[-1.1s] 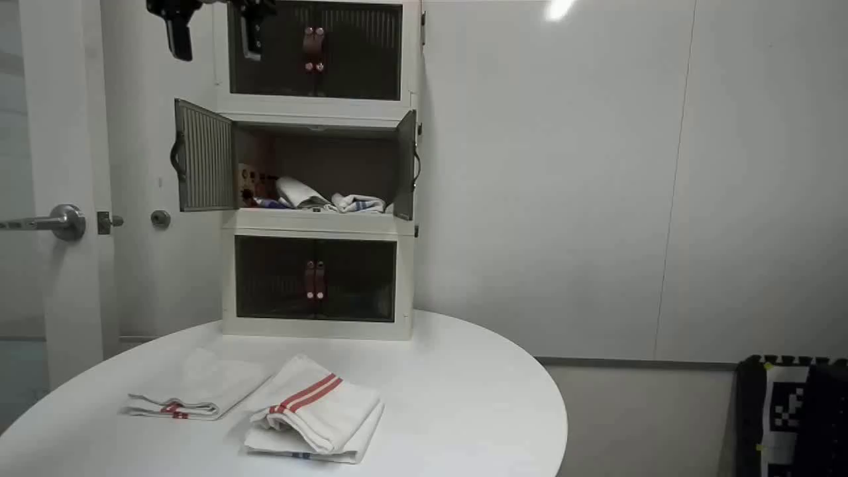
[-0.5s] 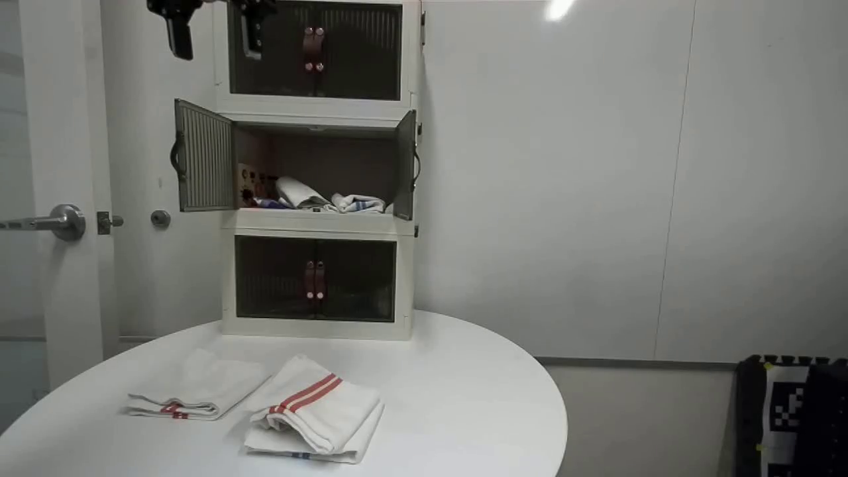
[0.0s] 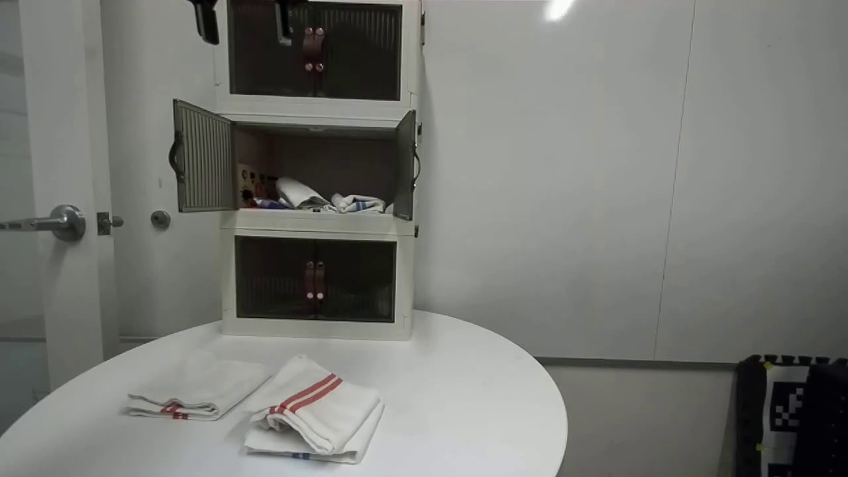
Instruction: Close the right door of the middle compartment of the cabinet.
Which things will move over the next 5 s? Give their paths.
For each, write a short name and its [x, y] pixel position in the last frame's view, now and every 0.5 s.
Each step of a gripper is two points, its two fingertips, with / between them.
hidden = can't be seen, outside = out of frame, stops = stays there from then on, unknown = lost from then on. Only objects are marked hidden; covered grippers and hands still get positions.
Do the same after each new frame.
dark translucent cabinet door with handle: [404, 167] [404, 167] [404, 167] [404, 167] [404, 167] [404, 167] [404, 167] [404, 167] [388, 167] [370, 167] [362, 167]
gripper: [288, 45]/[220, 46] [357, 81]/[299, 82] [376, 83]/[323, 83] [420, 75]/[368, 77] [417, 78]/[366, 80] [445, 80]/[393, 84] [444, 116]/[397, 121] [419, 141]/[378, 145] [392, 138]/[352, 139] [347, 138]/[306, 131] [342, 143]/[301, 139]

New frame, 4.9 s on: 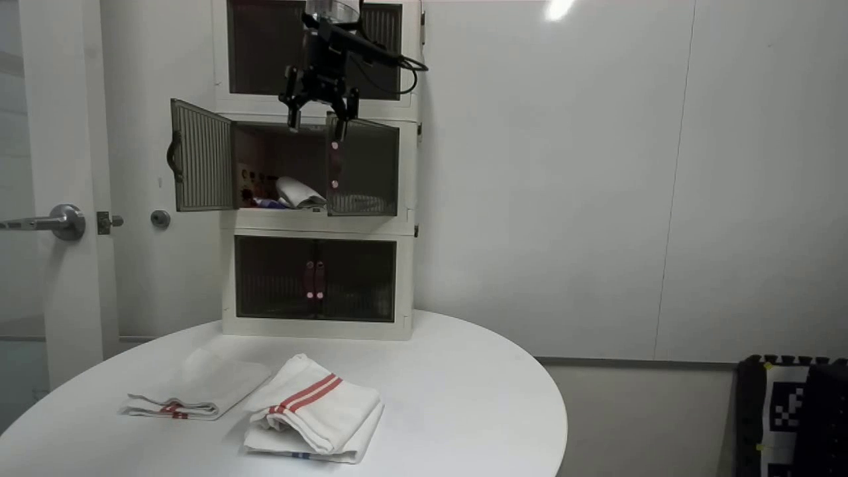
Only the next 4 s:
gripper: [339, 142]/[298, 135] [348, 146]/[307, 145] [338, 146]/[298, 148] [339, 144]/[301, 148] [341, 147]/[303, 151] [344, 152]/[308, 156] [353, 153]/[316, 157] [353, 158]/[313, 158] [366, 135]/[321, 140]

